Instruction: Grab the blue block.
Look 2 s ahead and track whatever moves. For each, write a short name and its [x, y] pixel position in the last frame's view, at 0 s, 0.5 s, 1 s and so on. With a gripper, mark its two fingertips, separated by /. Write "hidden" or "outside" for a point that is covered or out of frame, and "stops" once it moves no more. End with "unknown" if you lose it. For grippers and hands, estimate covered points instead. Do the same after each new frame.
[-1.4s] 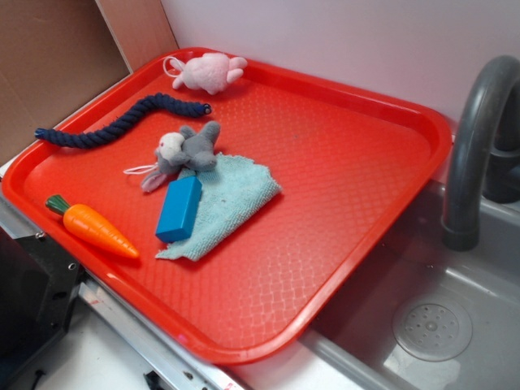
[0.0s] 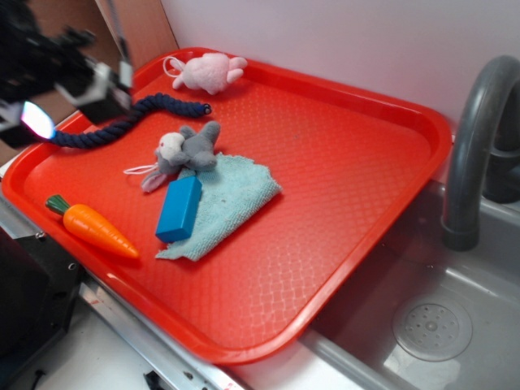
blue block: [179, 209] [178, 210] [177, 211] [169, 205] [144, 164]
robot's right gripper: [50, 130]/[114, 109] [124, 174]/[185, 160] [157, 203]/[214, 190] [170, 210]/[215, 202] [156, 187]/[197, 182]

